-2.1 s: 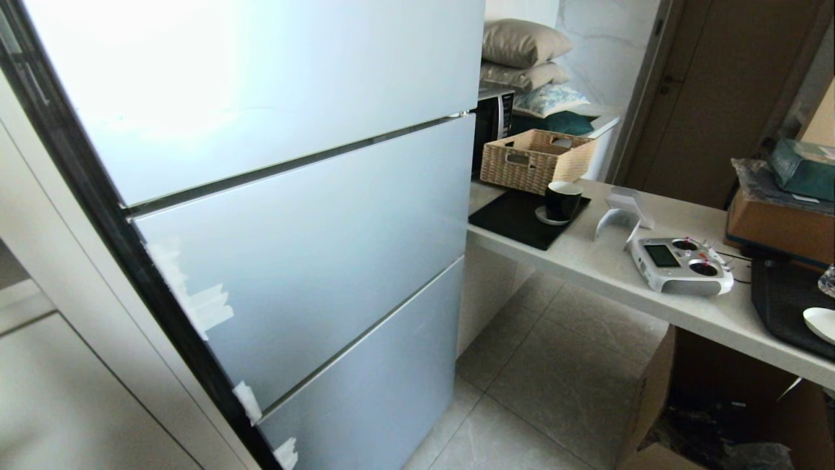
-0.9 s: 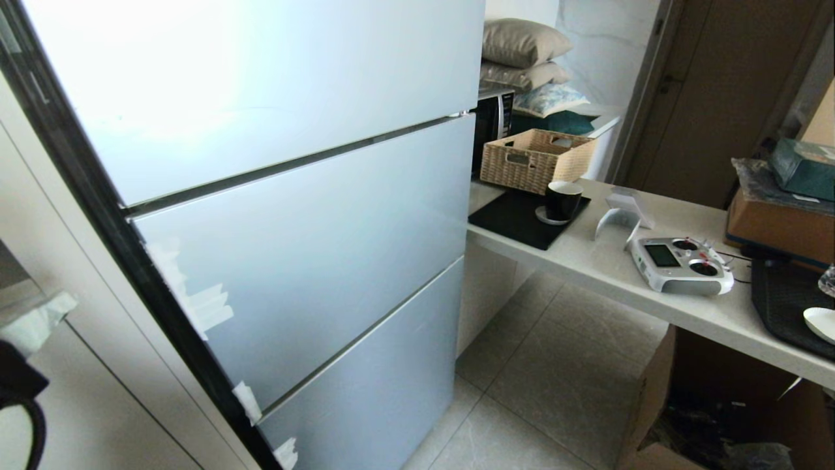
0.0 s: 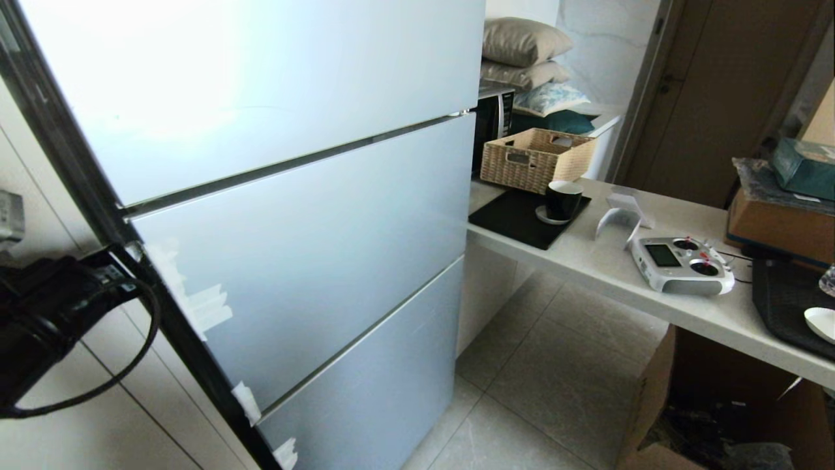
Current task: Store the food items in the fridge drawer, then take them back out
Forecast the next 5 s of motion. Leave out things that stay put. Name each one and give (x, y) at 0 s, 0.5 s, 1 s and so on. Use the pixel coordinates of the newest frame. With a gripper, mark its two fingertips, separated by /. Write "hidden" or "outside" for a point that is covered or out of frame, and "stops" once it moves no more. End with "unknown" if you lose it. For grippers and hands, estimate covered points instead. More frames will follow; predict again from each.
silver middle fridge door: (326, 248) (326, 248) (326, 248) (327, 248) (328, 249) (331, 254) (335, 260) (341, 270) (357, 280) (454, 293) (582, 286)
left gripper: (141, 249)/(134, 245) (143, 249)/(137, 245) (145, 248)/(139, 244) (153, 257)/(147, 253) (162, 268)/(157, 263) (176, 281)/(171, 276) (193, 304)/(188, 297) (224, 328)/(217, 321) (256, 345)/(249, 338) (286, 358)/(278, 348) (212, 361)/(205, 352)

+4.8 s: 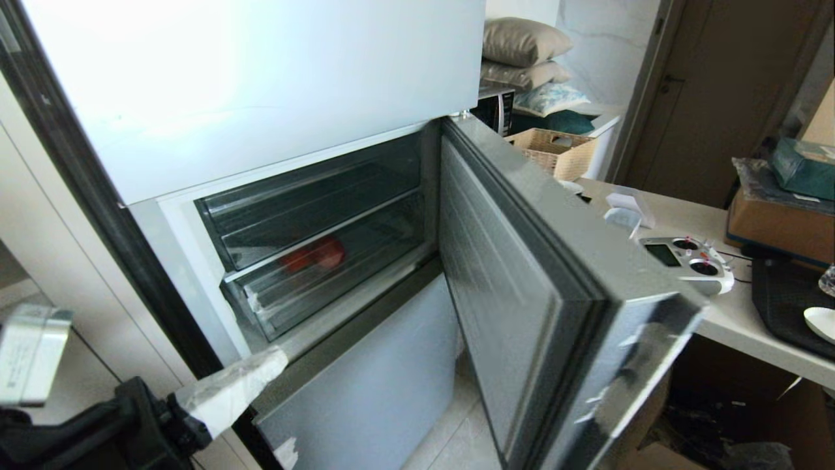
silver middle fridge door: (557, 300) (619, 264) (636, 232) (637, 232) (639, 239) (639, 242) (678, 257) (733, 290) (790, 329) (828, 355) hidden
clear plastic fridge drawer: (331, 266) (331, 266) (331, 266) (331, 266) (331, 266) (331, 266) (381, 257) (489, 265) (612, 282) (710, 299) (740, 309)
red apple: (329, 253) (329, 253) (329, 253) (329, 253) (329, 253) (329, 253) (376, 246) (475, 255) (589, 269) (683, 284) (714, 294)
small orange pumpkin: (295, 257) (295, 257) (295, 257) (295, 257) (295, 257) (295, 257) (344, 248) (440, 251) (549, 260) (637, 269) (665, 277)
left gripper: (287, 359)/(279, 350) (100, 363)/(93, 355) outside outside outside outside outside outside outside outside outside

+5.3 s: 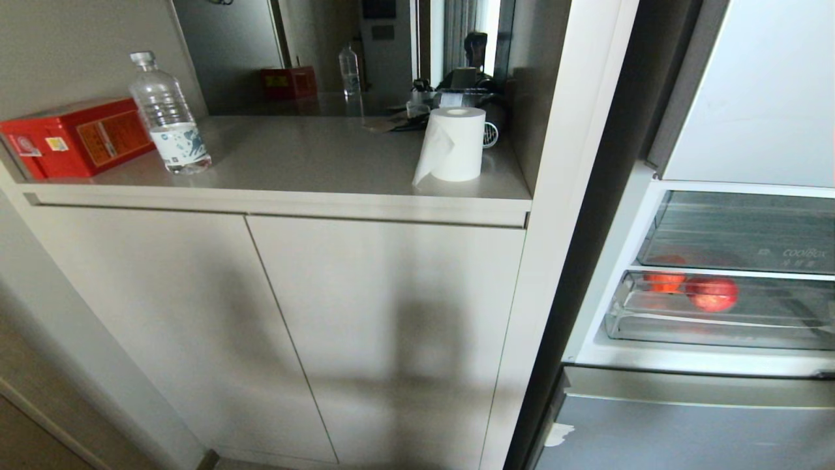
right gripper: outside (748, 375)/(751, 371) (717, 361)/(721, 358) (685, 347)/(689, 344) (662, 339)/(683, 337) (638, 323)/(669, 325) (628, 315)/(658, 317) (623, 308)/(648, 311) (617, 302)/(638, 304) (623, 304)/(635, 304) (631, 311)/(636, 308)

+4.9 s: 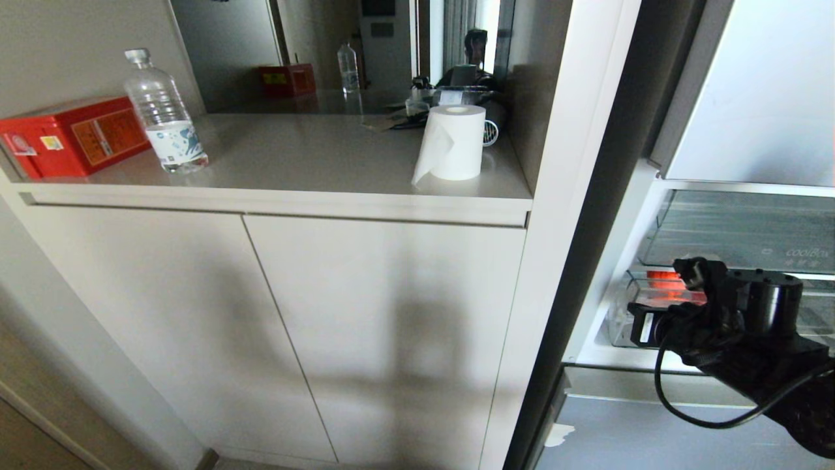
clear plastic fridge drawer: (741, 312) (750, 325) (753, 329) (753, 329) (753, 329) (753, 330) (760, 344) (765, 353) stops
red apple: (716, 298) (740, 320) (749, 328) (749, 328) (749, 328) (750, 329) (767, 352) (779, 364) stops
small orange pumpkin: (668, 281) (688, 300) (694, 307) (694, 307) (694, 307) (694, 308) (707, 325) (716, 335) stops
right gripper: (628, 307)/(633, 304) (653, 340)/(673, 338) (676, 338)/(695, 335) (695, 315)/(702, 313) (680, 308)/(684, 306) (674, 308)/(678, 305) (680, 321)/(684, 318) (704, 333)/(708, 331) (719, 336)/(724, 333) (721, 328)/(727, 324) (728, 322)/(733, 320)

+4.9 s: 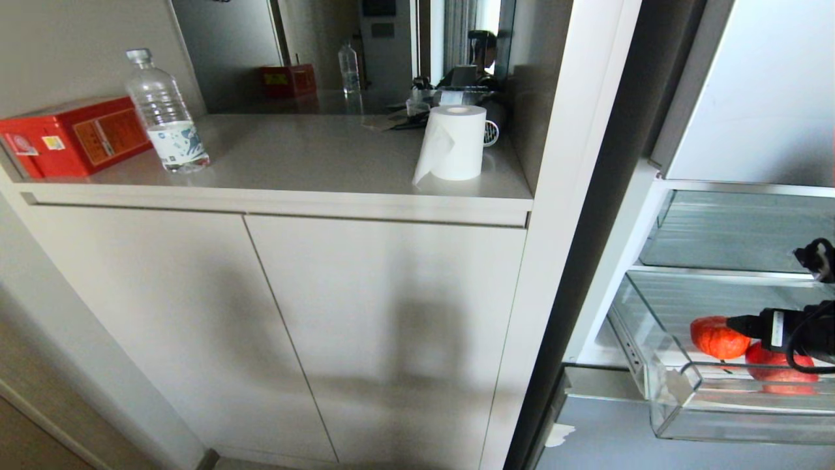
right gripper: (727, 322)/(732, 320) (731, 322)/(736, 319) (740, 323)/(746, 319) (747, 331)/(755, 325) (746, 339)/(757, 330) (737, 340)/(752, 329) (736, 343)/(751, 330) (749, 328)/(761, 313) (757, 328)/(768, 312) (763, 320)/(774, 304) (768, 312)/(780, 296)

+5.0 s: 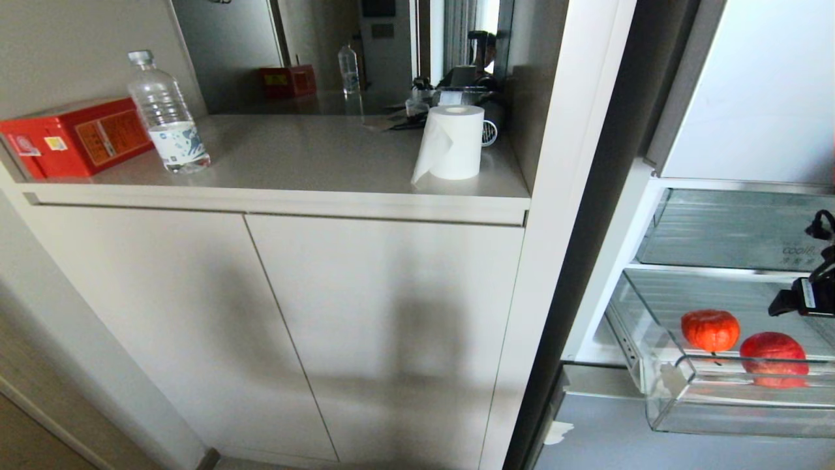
clear plastic fridge drawer: (762, 351) (765, 356) (768, 360) (778, 378) stops
red apple: (774, 359) (780, 366) (787, 373) (807, 401) (809, 406) (808, 406) (810, 407) (814, 408) (817, 407) (821, 391) (825, 375)
small orange pumpkin: (710, 330) (715, 336) (720, 341) (738, 364) stops
right gripper: (768, 312)/(780, 296) (776, 337)/(789, 322) (783, 363)/(799, 347) (790, 363)/(806, 349) (774, 363)/(790, 349) (769, 376)/(787, 359) (767, 383)/(785, 366) (765, 389)/(783, 370) (764, 392)/(783, 373) (774, 376)/(794, 358) (783, 360)/(805, 343)

